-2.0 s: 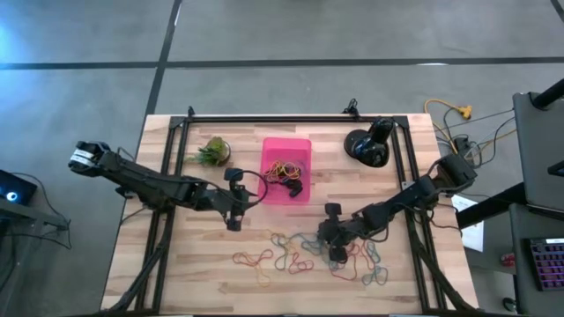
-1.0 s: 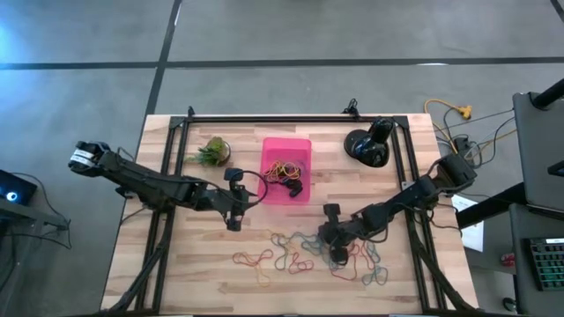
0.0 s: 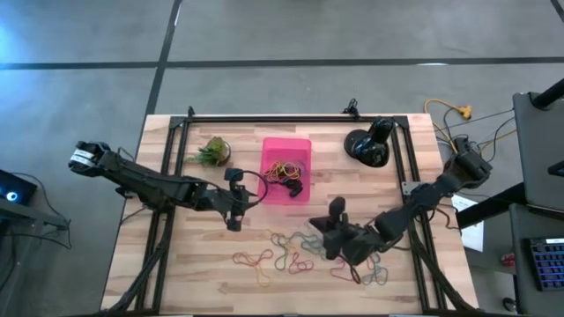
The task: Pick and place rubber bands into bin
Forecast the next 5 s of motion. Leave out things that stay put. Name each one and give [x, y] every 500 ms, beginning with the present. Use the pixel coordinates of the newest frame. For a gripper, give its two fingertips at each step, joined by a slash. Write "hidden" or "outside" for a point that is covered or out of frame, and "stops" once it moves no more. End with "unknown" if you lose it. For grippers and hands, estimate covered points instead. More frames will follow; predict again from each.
yellow rubber band: [308, 227] [296, 196] [287, 171] stops
robot's left gripper: [257, 196]/[257, 202] [257, 196]/[257, 202] [257, 196]/[257, 202] [257, 196]/[257, 202] [257, 196]/[257, 202] [258, 215]/[257, 221] [268, 231]/[267, 237] [273, 227]/[271, 232] [274, 227]/[273, 232] [272, 229]/[272, 229] [271, 225]/[271, 225]
robot's right gripper: [310, 220]/[310, 220] [298, 188]/[298, 188] [293, 162]/[293, 162] [291, 167]/[291, 167] [292, 176]/[293, 170] [304, 214]/[303, 209] [311, 237]/[310, 234] [315, 245]/[314, 242] stops

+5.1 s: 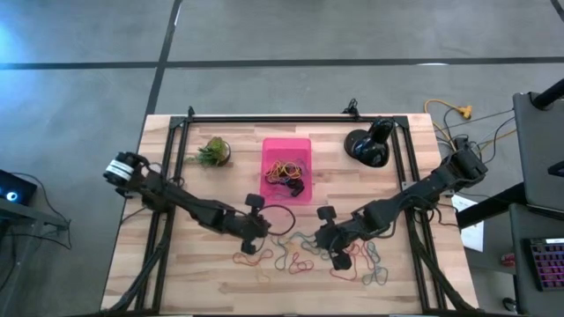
yellow rubber band: [278, 238] [274, 224] [277, 195] [283, 177] [287, 171] stops
robot's left gripper: [271, 225]/[271, 225] [275, 213]/[275, 213] [277, 188]/[277, 188] [279, 164]/[279, 164] [279, 162]/[280, 165] [272, 171]/[273, 176] [265, 175]/[266, 180] stops
robot's right gripper: [317, 245]/[316, 242] [317, 245]/[316, 242] [317, 244]/[316, 240] [317, 243]/[316, 240] [317, 243]/[316, 240] [331, 236]/[331, 233] [331, 232]/[332, 229] [332, 230]/[333, 227] [330, 233]/[331, 228] [335, 233]/[336, 228] [330, 226]/[330, 226]

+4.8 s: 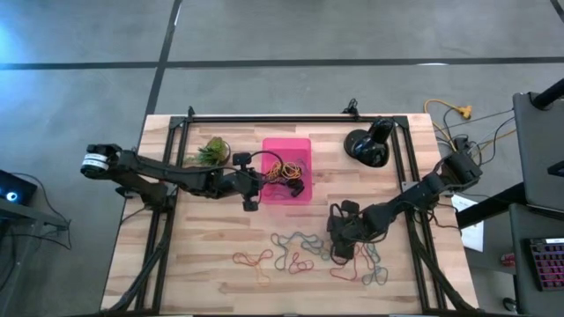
teal rubber band: [330, 245] [323, 238] [307, 214] [291, 188] [290, 174] stops
robot's left gripper: [265, 175]/[266, 181] [265, 175]/[266, 181] [261, 177]/[262, 182] [259, 181]/[260, 186] [252, 185]/[253, 191] stops
robot's right gripper: [336, 230]/[336, 230] [321, 220]/[321, 220] [304, 203]/[304, 203] [300, 167]/[300, 167] [294, 156]/[294, 156] [292, 171]/[292, 167] [301, 205]/[300, 199] [330, 235]/[330, 231] [344, 235]/[344, 231] stops

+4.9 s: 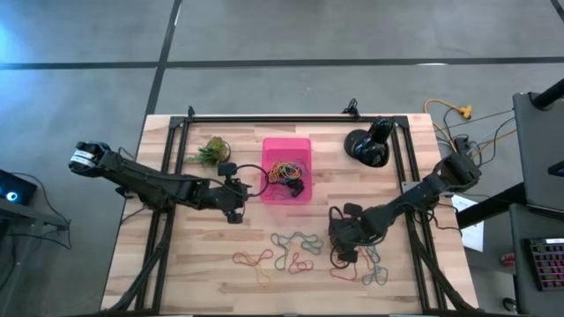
gray-green rubber band: hidden hidden hidden hidden [312, 213] [315, 222] [318, 225] [324, 227] [337, 223] [339, 217] [330, 225]
red rubber band: hidden hidden hidden hidden hidden [311, 225] [313, 225] [318, 226] [331, 228] [334, 220] [325, 229]
robot's left gripper: [251, 187]/[252, 192] [251, 187]/[252, 192] [251, 187]/[252, 192] [251, 187]/[252, 192] [251, 187]/[252, 192] [251, 187]/[252, 192] [251, 187]/[252, 193] [252, 187]/[253, 193] [252, 187]/[253, 193] [275, 216]/[273, 222] [298, 231]/[296, 236]
robot's right gripper: [340, 237]/[341, 233] [342, 234]/[342, 234] [335, 228]/[335, 228] [316, 216]/[316, 216] [312, 196]/[312, 196] [319, 218]/[319, 218] [324, 216]/[324, 216] [331, 229]/[331, 229] [335, 236]/[335, 236] [342, 208]/[342, 208] [331, 220]/[331, 220]

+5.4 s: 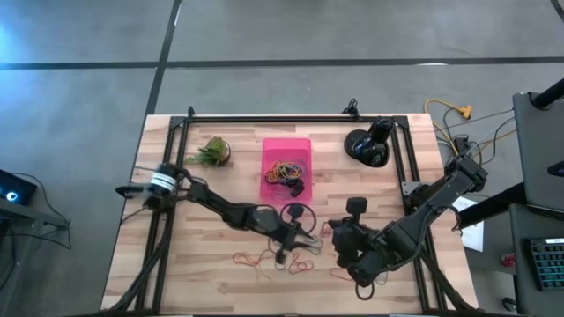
gray-green rubber band: [328, 226] [327, 226] [324, 228] [324, 229] [321, 231] [319, 232] [317, 230] [316, 218] [297, 193] [286, 176] [289, 171]
robot's left gripper: [314, 240]/[312, 246] [319, 237]/[318, 242] [318, 229]/[318, 235] [318, 229]/[318, 235] [318, 232]/[317, 238] [316, 235]/[316, 235] [305, 234]/[305, 234] [274, 218]/[274, 218] [253, 211]/[253, 211] stops
robot's right gripper: [330, 221]/[330, 221] [330, 221]/[330, 221] [326, 224]/[326, 224] [326, 224]/[326, 224] [322, 226]/[322, 226] [322, 226]/[322, 226] [323, 222]/[323, 222] [322, 208]/[322, 208] [304, 178]/[304, 178] [290, 157]/[290, 157] [291, 166]/[291, 163]

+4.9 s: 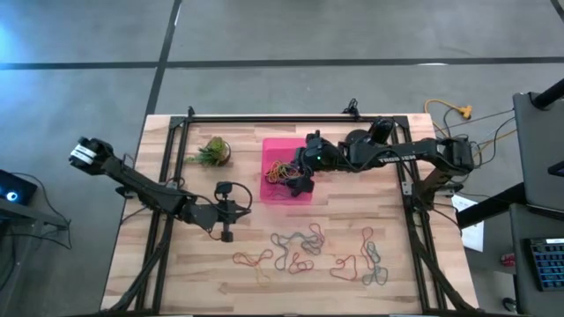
robot's left gripper: [251, 211]/[251, 211] [249, 230]/[249, 230] [245, 243]/[245, 243] [248, 253]/[248, 253] [248, 253]/[248, 253] [247, 250]/[245, 255] [248, 249]/[246, 254] [248, 247]/[247, 251] [246, 251]/[245, 251] [249, 242]/[249, 242] [257, 238]/[257, 238]
robot's right gripper: [291, 165]/[291, 163] [289, 185]/[288, 177] [300, 223]/[298, 217] [308, 248]/[306, 243] [310, 249]/[309, 245] [311, 249]/[310, 246] [311, 249]/[310, 246] [313, 252]/[312, 249] stops

